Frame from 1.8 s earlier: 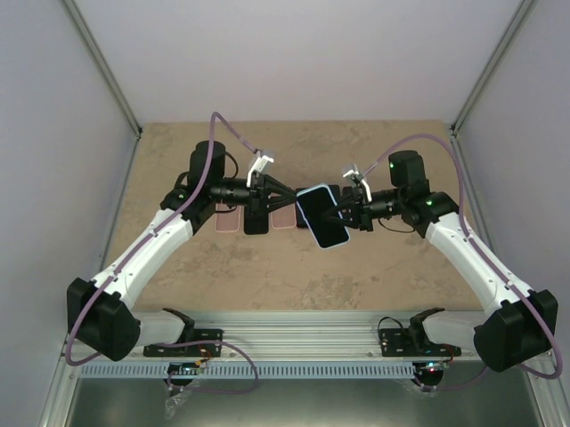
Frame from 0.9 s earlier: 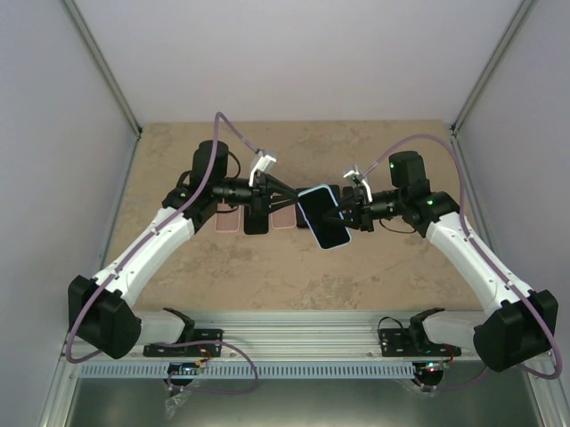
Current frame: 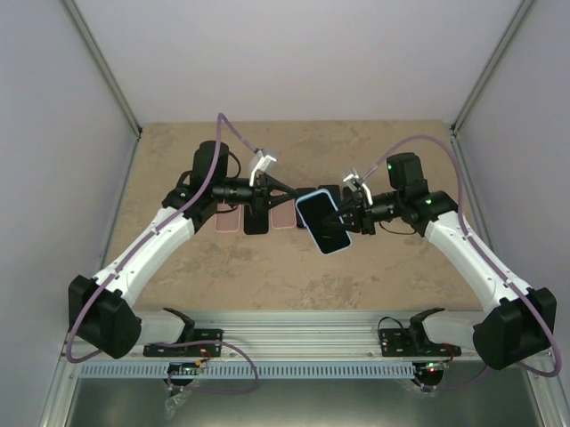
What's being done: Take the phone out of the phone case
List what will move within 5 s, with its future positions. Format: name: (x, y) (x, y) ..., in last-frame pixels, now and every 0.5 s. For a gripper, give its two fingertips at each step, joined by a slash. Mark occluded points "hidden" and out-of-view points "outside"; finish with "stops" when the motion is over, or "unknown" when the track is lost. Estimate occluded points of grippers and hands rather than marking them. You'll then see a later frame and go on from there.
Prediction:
black smartphone with blue edges: (323, 222) (324, 202) (324, 198) (321, 206) (321, 212) (322, 214) (321, 213) (319, 214) (314, 205) (313, 201) (314, 210)
light blue phone case: (323, 222) (324, 202) (324, 198) (321, 206) (321, 212) (322, 213) (321, 213) (319, 213) (314, 204) (313, 200) (313, 209)
robot's left gripper: (295, 194)/(295, 194) (292, 192)/(295, 196) (289, 172)/(291, 186) (292, 179)/(293, 192) (292, 182)/(292, 191) (294, 187)/(293, 194) (295, 186)/(294, 192) (298, 189)/(297, 194) (297, 194)/(295, 199) (297, 194)/(296, 196) (300, 203)/(300, 204)
robot's right gripper: (324, 221)/(323, 219) (325, 202)/(324, 200) (325, 197)/(324, 195) (321, 206)/(321, 203) (321, 212)/(320, 210) (321, 215)/(320, 212) (321, 214)/(320, 211) (318, 214)/(317, 212) (311, 202)/(310, 200) (309, 197)/(308, 196) (317, 194)/(314, 182)

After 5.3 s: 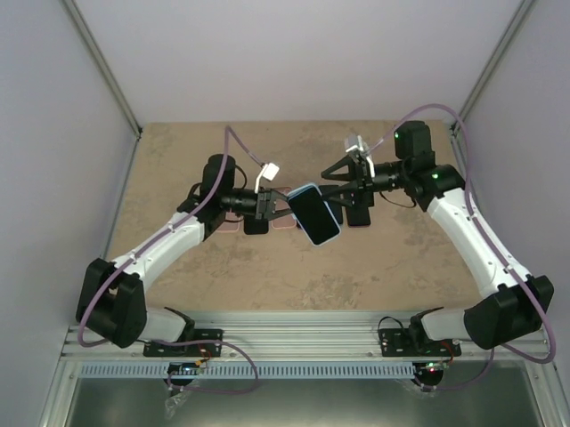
black smartphone with blue edges: (314, 215) (310, 240) (311, 251) (312, 256) (312, 258) (309, 256) (309, 252) (314, 259) (319, 270) (320, 275) (319, 277)
light blue phone case: (313, 214) (309, 239) (310, 249) (311, 253) (311, 254) (308, 252) (307, 245) (308, 241) (291, 210) (253, 198) (221, 210)
robot's left gripper: (300, 207)/(300, 208) (299, 229)/(299, 230) (302, 241)/(303, 242) (304, 246)/(305, 247) (305, 246)/(306, 248) (303, 247)/(303, 248) (303, 244)/(304, 245) (301, 235)/(302, 237) (286, 205)/(287, 206) (246, 182)/(248, 183) (209, 201)/(210, 202)
robot's right gripper: (323, 197)/(322, 176) (319, 235)/(314, 211) (314, 245)/(309, 225) (314, 252)/(309, 235) (309, 254)/(305, 240) (307, 253)/(305, 244) (309, 254)/(308, 251) (314, 260)/(313, 257) (321, 271)/(320, 268) stops

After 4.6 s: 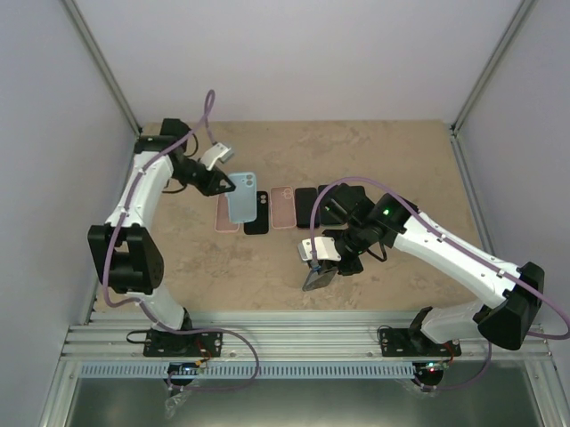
black smartphone with blue edges: (320, 276) (319, 277) (319, 278) (318, 278) (318, 279) (318, 279) (317, 277) (318, 267) (315, 252) (311, 249) (310, 253)
light blue phone case: (241, 197) (213, 215) (196, 222) (198, 216) (200, 212) stops
robot's left gripper: (233, 187)/(234, 188) (198, 204)/(199, 205) (187, 211)/(188, 211) (189, 207)/(190, 207) (192, 203)/(193, 204) (192, 196)/(200, 199) (176, 177)/(199, 184) (169, 139)/(197, 149) (248, 179)/(260, 201) (293, 231)/(294, 251) (309, 246)/(309, 255)
robot's right gripper: (320, 273)/(319, 270) (319, 273)/(318, 271) (318, 274)/(317, 271) (318, 275)/(317, 273) (317, 275)/(316, 273) (317, 275)/(316, 273) (317, 275)/(316, 273) (317, 262)/(316, 260) (319, 249)/(319, 246) (317, 237)/(317, 235) (317, 238)/(316, 236)

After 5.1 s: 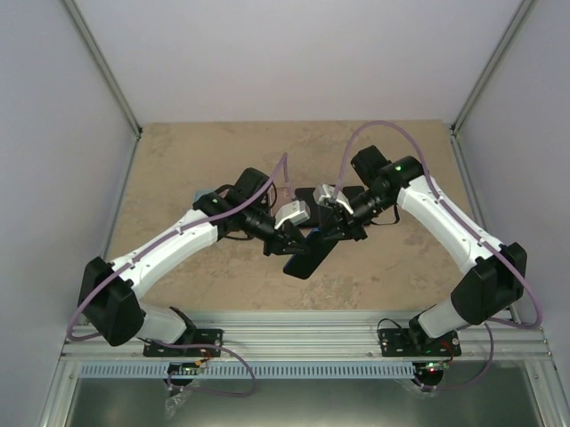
black smartphone with blue edges: (310, 254) (311, 224) (312, 192) (313, 182) (313, 182) (331, 180) (355, 185) (380, 196) (386, 201) stops
robot's left gripper: (310, 249)/(310, 251) (311, 241)/(311, 242) (306, 187)/(307, 187) (308, 175)/(308, 175) (307, 175)/(307, 176) (302, 172)/(311, 181) (289, 172)/(307, 186) (286, 173)/(305, 187) (283, 170)/(303, 185) stops
robot's right gripper: (317, 239)/(317, 238) (321, 224)/(316, 204) (331, 195)/(331, 180) (327, 182)/(326, 178) (323, 179)/(322, 179) (337, 177)/(337, 176) (367, 183)/(367, 183) (387, 195)/(388, 195) (394, 201)/(395, 201) (392, 201)/(393, 201) (392, 197)/(392, 197)

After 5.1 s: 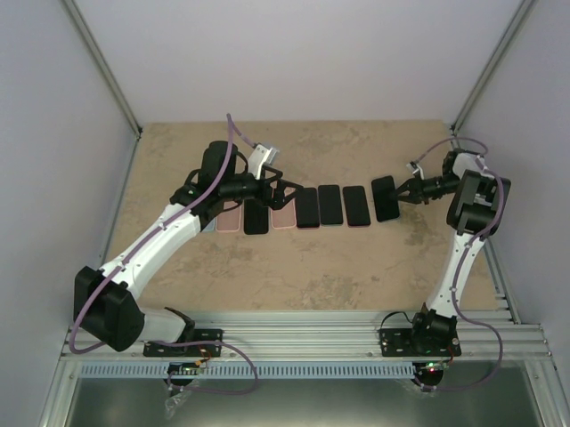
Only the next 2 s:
robot's left gripper: (282, 175)/(302, 189) (282, 175)/(302, 189) (282, 175)/(302, 189) (280, 174)/(302, 188) (268, 167)/(292, 179)
robot's right gripper: (391, 196)/(392, 197) (389, 199)/(390, 200) (388, 201)/(390, 205) (389, 192)/(396, 201) (399, 176)/(413, 180)

